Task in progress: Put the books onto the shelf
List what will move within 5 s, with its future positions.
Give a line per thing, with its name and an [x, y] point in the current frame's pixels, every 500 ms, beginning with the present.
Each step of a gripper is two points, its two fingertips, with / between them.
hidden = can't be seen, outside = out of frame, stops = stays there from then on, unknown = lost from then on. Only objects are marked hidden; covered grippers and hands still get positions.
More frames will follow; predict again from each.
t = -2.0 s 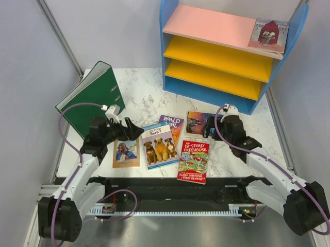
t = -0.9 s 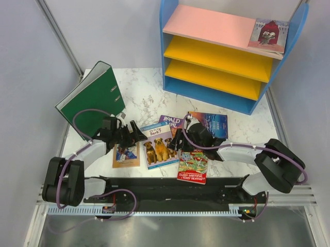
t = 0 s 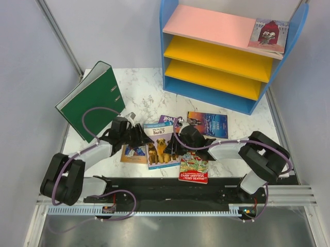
dog book titled Bark: [161, 146] [165, 146] [168, 146] [172, 128] [181, 117] [185, 111] [187, 106] [187, 99] [189, 98] [191, 100] [194, 101]
robot's left gripper: [147, 143]/[152, 141] [152, 137]/[157, 136] [159, 140]/[159, 140] [164, 123]/[164, 123] [170, 111]/[170, 111] [174, 106]/[174, 106] [176, 100]/[176, 100] [175, 94]/[175, 94] [176, 94]/[176, 94] [180, 92]/[180, 92] [182, 97]/[182, 97]
robot's right gripper: [164, 151]/[168, 151] [160, 151]/[164, 151] [158, 152]/[164, 152] [173, 137]/[184, 136] [187, 134]/[197, 135] [186, 132]/[194, 133] [188, 131]/[194, 132] [191, 131]/[195, 134] [192, 128]/[193, 129] [190, 129]/[193, 131] [193, 127]/[197, 128]

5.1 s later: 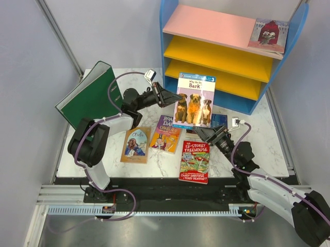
dog book titled Bark: [194, 101] [195, 103] [196, 105] [199, 103] [198, 103] [193, 91] [183, 71] [191, 38] [207, 20] [209, 20] [211, 21]
robot's left gripper: [182, 97]/[182, 97] [183, 103]/[183, 103] [186, 98]/[186, 98] [187, 98]/[187, 98] [178, 106]/[182, 105] [157, 119]/[166, 120] [154, 134]/[164, 135] [155, 137]/[165, 138] [155, 141]/[165, 141] stops
robot's right gripper: [193, 127]/[197, 128] [199, 124]/[202, 125] [193, 125]/[196, 126] [197, 127]/[197, 127] [196, 123]/[196, 123] [193, 112]/[193, 112] [182, 97]/[182, 97] [194, 64]/[194, 64] [207, 38]/[207, 38] [208, 36]/[208, 36] [212, 30]/[212, 31]

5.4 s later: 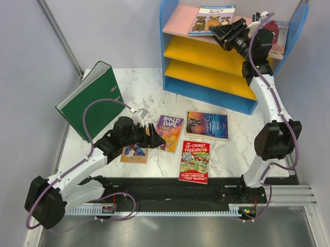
dog book titled Bark: [212, 21] [213, 23] [214, 26] stops
robot's right gripper: [211, 28]/[213, 33] [212, 31]/[213, 37] [211, 37]/[213, 43] [210, 42]/[213, 49] [209, 52]/[213, 59] [209, 65]/[215, 72] [200, 65]/[200, 65] [200, 62]/[200, 62] [204, 55]/[204, 55] [202, 54]/[202, 54] [199, 91]/[206, 91]

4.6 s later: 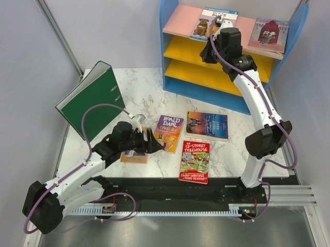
red Treehouse book: [195, 162] [195, 162] [195, 162] [196, 160] [197, 157] [196, 155] [194, 146] [193, 138] [195, 130] [200, 112] [202, 108]
robot's left gripper: [151, 145]/[162, 147] [154, 146]/[165, 148] [175, 157]/[186, 159] [183, 158]/[193, 159] [183, 158]/[193, 158] [183, 157]/[194, 157] [174, 146]/[188, 147] [185, 135]/[188, 135] [188, 131]/[189, 132] [190, 110]/[191, 110] [193, 106]/[194, 106]
robot's right gripper: [202, 54]/[202, 54] [199, 95]/[207, 95] [204, 147]/[212, 149] [202, 158]/[209, 160] [200, 148]/[206, 150] [200, 152]/[200, 152] [197, 139]/[198, 139] [195, 133]/[196, 133] [194, 134]/[201, 135] [200, 131]/[207, 132] [203, 129]/[208, 131]

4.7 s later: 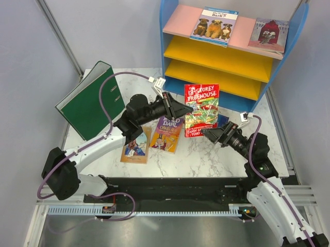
red Treehouse book: [201, 110] [202, 107] [200, 94] [196, 79] [206, 45] [221, 6] [220, 10] [218, 14] [216, 17] [214, 21] [215, 22]
robot's left gripper: [192, 108]/[192, 108] [193, 104]/[194, 104] [186, 102]/[195, 102] [160, 117]/[172, 117] [155, 138]/[167, 138] [161, 155]/[173, 157] stops
robot's right gripper: [202, 130]/[208, 131] [206, 129]/[207, 129] [206, 125]/[207, 125] [207, 107]/[207, 107] [202, 55]/[203, 55] [223, 22]/[224, 23] [219, 24]/[220, 25] [217, 29]/[217, 30] [215, 32]/[216, 33] [216, 26]/[219, 35] [219, 25]/[223, 35]

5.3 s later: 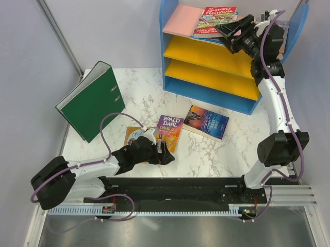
purple-orange Roald Dahl book: [167, 134] [167, 134] [167, 134] [167, 134] [167, 133] [167, 133] [168, 132] [169, 123] [171, 114] [174, 107] [177, 105]
robot's left gripper: [161, 156]/[174, 158] [161, 156]/[174, 158] [161, 156]/[174, 158] [170, 141]/[185, 142] [152, 134]/[167, 130] [155, 137]/[168, 133] [155, 139]/[168, 136] [160, 128]/[168, 127] [164, 118]/[165, 118] [169, 112]/[170, 112] [173, 111]/[173, 111]
robot's right gripper: [217, 26]/[221, 36] [214, 29]/[218, 40] [214, 39]/[216, 51] [212, 90]/[220, 97] [193, 142]/[201, 147] [170, 136]/[177, 140] [172, 138]/[173, 138] [171, 129]/[172, 129] [182, 130]/[189, 134] [191, 128]/[193, 130] [192, 129]/[195, 131]

